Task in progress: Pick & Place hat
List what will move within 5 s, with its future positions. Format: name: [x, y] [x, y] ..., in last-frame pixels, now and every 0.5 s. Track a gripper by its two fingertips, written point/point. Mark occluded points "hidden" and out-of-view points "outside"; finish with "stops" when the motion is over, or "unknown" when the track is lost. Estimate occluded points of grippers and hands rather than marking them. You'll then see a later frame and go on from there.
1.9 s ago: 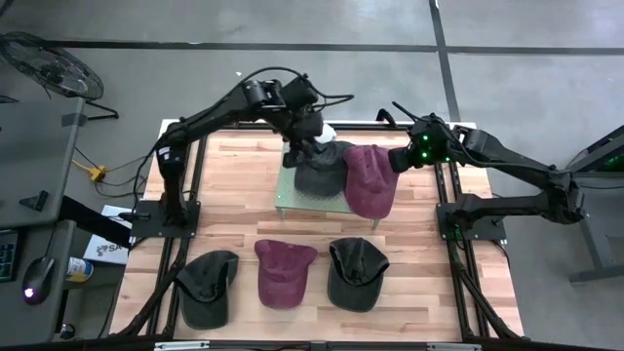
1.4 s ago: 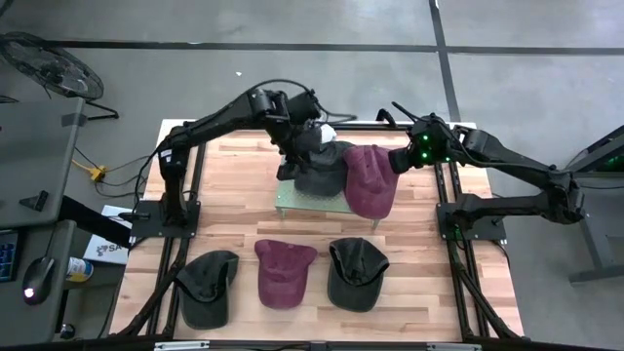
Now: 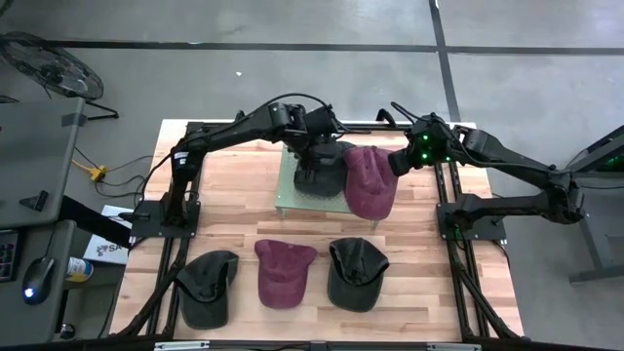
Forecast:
dark gray baseball cap: [323, 169] [321, 169] [312, 169] [306, 172] [307, 173] [309, 174] [309, 177] stops
robot's left gripper: [319, 160]/[318, 168] [318, 163]/[317, 170] [306, 164]/[306, 165] [298, 168]/[299, 168] [301, 176]/[301, 176] [304, 176]/[304, 176] [308, 177]/[308, 177] [307, 178]/[307, 179] [306, 174]/[308, 180] [309, 167]/[310, 173] [326, 165]/[327, 171]

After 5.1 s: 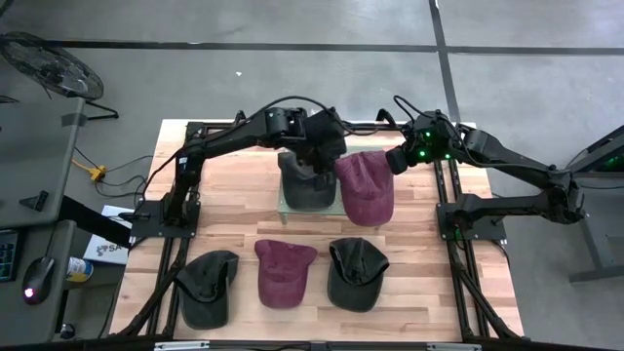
maroon baseball cap: [365, 186] [366, 186] [366, 186] [367, 186] [366, 183] [366, 180] [365, 178] [365, 178] [371, 179] [385, 184] [406, 196]
maroon baseball cap: [366, 188] [366, 188] [366, 188] [367, 188] [366, 185] [366, 182] [365, 180] [365, 180] [371, 181] [385, 187] [406, 201]
robot's left gripper: [333, 163]/[335, 169] [342, 153]/[343, 161] [336, 153]/[340, 167] [334, 158]/[340, 172] [338, 162]/[339, 164] [338, 161]/[338, 161] [330, 150]/[330, 150] [329, 150]/[329, 150] [328, 148]/[329, 150] [326, 144]/[330, 153] [326, 143]/[330, 152]
robot's right gripper: [380, 158]/[380, 158] [380, 158]/[380, 158] [380, 158]/[380, 158] [380, 158]/[380, 158] [380, 158]/[380, 158] [380, 158]/[380, 158] [380, 158]/[380, 158] [389, 147]/[389, 147] [406, 150]/[406, 150] [406, 151]/[406, 151] [403, 160]/[404, 159]

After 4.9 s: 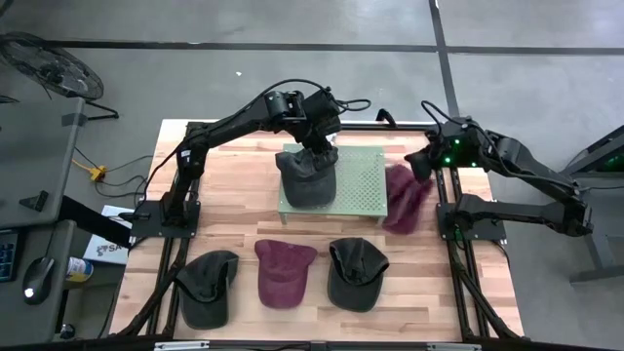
maroon baseball cap: [406, 196] [407, 196] [409, 196] [411, 196] [411, 195] [411, 194] [419, 165] [424, 143] [411, 158] [403, 167] [400, 171]
robot's left gripper: [326, 144]/[330, 153] [320, 138]/[324, 147] [316, 137]/[319, 147] [315, 138]/[319, 147] [315, 138]/[319, 147] [315, 138]/[319, 147] [320, 137]/[323, 147] [350, 122]/[351, 133] [375, 115]/[372, 129] [373, 129]/[368, 142] [369, 137]/[364, 149]
robot's right gripper: [403, 158]/[403, 158] [408, 172]/[408, 172] [402, 181]/[407, 173] [391, 174]/[400, 166] [390, 176]/[396, 172] [400, 169]/[400, 169] [421, 147]/[421, 147] [441, 124]/[441, 124] [425, 136]/[425, 136] [417, 146]/[417, 146] [414, 148]/[414, 148]

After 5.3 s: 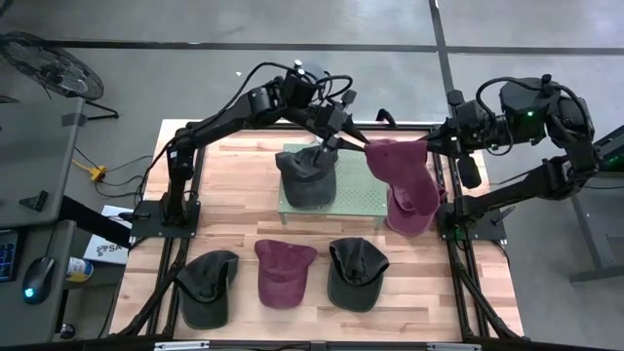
dark gray baseball cap: [307, 177] [307, 177] [307, 177] [307, 177] [307, 177] [307, 177] [307, 177] [307, 177] [299, 178] [292, 179] [292, 179]
maroon baseball cap: [401, 173] [406, 173] [404, 173] [402, 173] [399, 172] [396, 172] [383, 172] [370, 173] [367, 175] stops
robot's left gripper: [368, 144]/[365, 150] [369, 152]/[367, 156] [368, 151]/[368, 152] [371, 145]/[364, 161] [369, 141]/[362, 160] [369, 145]/[364, 159] [365, 152]/[365, 154] [355, 156]/[354, 158] [361, 157]/[360, 159] [361, 158]/[361, 160] [364, 153]/[364, 154]
robot's right gripper: [413, 146]/[413, 146] [413, 145]/[413, 145] [413, 146]/[413, 146] [412, 146]/[412, 146] [404, 148]/[404, 148] [406, 146]/[406, 146] [406, 144]/[406, 144] [411, 137]/[412, 131] [387, 147]/[388, 136] [369, 158]/[370, 140] [366, 165]/[366, 147]

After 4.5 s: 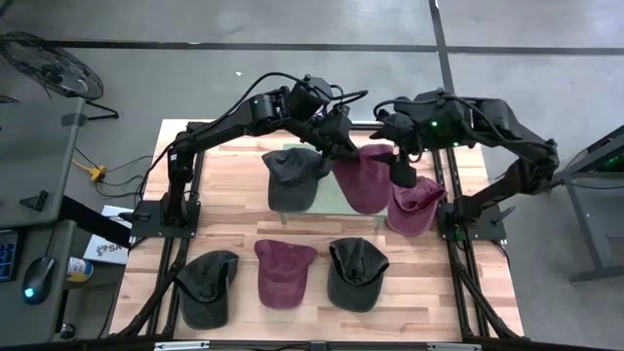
maroon baseball cap: [364, 177] [365, 176] [371, 172] [383, 166] [384, 166] [368, 174] [359, 179] stops
robot's left gripper: [361, 158]/[361, 160] [364, 153]/[364, 154] [372, 150]/[371, 152] [372, 145]/[370, 154] [364, 131]/[363, 141] stops
robot's right gripper: [369, 158]/[370, 140] [366, 165]/[366, 147] [367, 158]/[367, 148] [383, 148]/[383, 148] [389, 149]/[390, 148] [372, 159]/[373, 158] [365, 163]/[365, 163] [368, 159]/[369, 159] [370, 155]/[371, 154] [368, 156]/[368, 155] [365, 157]/[366, 154]

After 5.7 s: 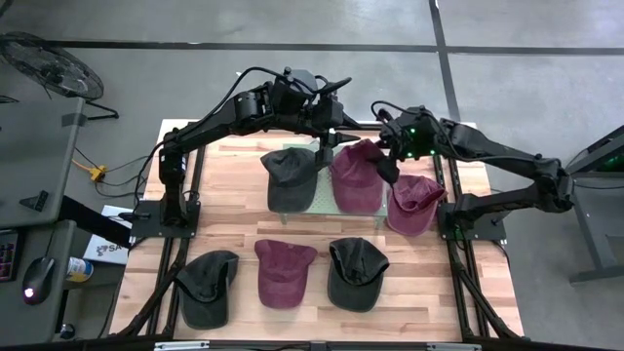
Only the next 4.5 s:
robot's left gripper: [360, 127]/[360, 138] [343, 125]/[343, 136] [291, 125]/[293, 134] [280, 117]/[283, 125] [272, 105]/[276, 113] [270, 102]/[274, 110] [273, 106]/[276, 114] stops
robot's right gripper: [364, 159]/[369, 148] [382, 149]/[389, 136] [403, 127]/[411, 114] [400, 137]/[406, 123] [341, 147]/[344, 132] [306, 164]/[309, 150] [298, 163]/[304, 146] [300, 164]/[306, 147] [300, 166]/[308, 151] [300, 165]/[305, 155]

